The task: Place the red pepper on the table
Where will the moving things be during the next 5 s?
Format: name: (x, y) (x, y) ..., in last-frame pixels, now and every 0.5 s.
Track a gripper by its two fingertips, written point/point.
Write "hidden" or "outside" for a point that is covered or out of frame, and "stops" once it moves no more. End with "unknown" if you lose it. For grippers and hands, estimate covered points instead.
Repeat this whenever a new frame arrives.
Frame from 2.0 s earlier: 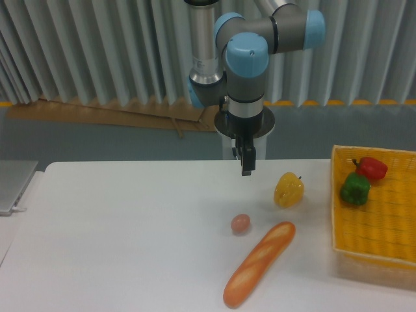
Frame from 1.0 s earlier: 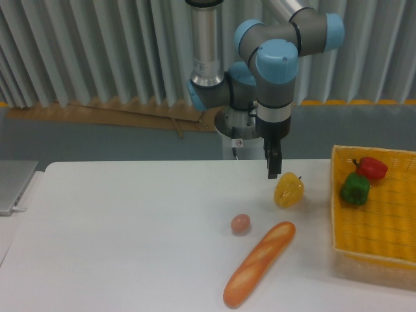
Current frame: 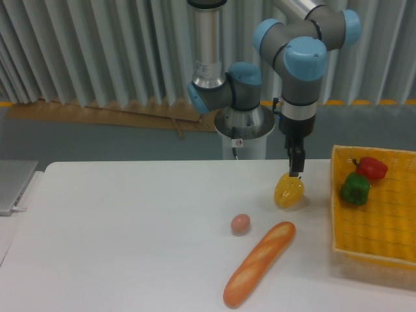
green bell pepper: (355, 190) (355, 190) (355, 190) (355, 190) (355, 190) (355, 190) (363, 186) (364, 191) (363, 193) stops
black robot gripper: (294, 176)/(298, 172) (321, 172)/(327, 168) (346, 168)/(352, 164) (369, 170)/(374, 166) (382, 172)/(386, 169) (377, 176)/(373, 169) (381, 177)/(375, 159) (384, 179)/(377, 157) (383, 180)/(374, 158) (381, 182)/(370, 160) (379, 182)/(370, 163)

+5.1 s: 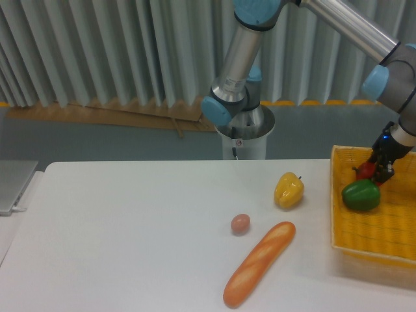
red bell pepper: (370, 174) (372, 172) (373, 164) (350, 168) (322, 175) (274, 195) (254, 217) (240, 241) (231, 250) (220, 253) (216, 254)
black robot gripper: (378, 181)/(371, 164) (380, 181)/(374, 163) (380, 172)/(374, 155) (357, 176)/(351, 159) (328, 183)/(321, 166) (280, 203)/(272, 187) (259, 226)/(250, 210) (246, 251)/(237, 233) (235, 260)/(228, 242) (223, 263)/(217, 245) (219, 266)/(213, 246)

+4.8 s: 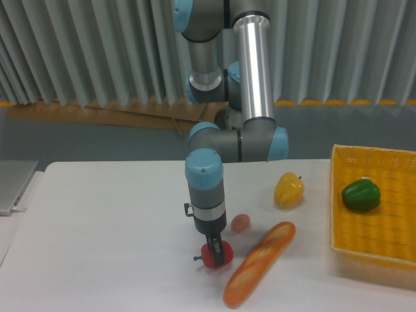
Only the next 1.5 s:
black robot gripper: (220, 265)/(214, 246) (218, 267)/(212, 245) (219, 262)/(212, 241) (221, 256)/(214, 236)

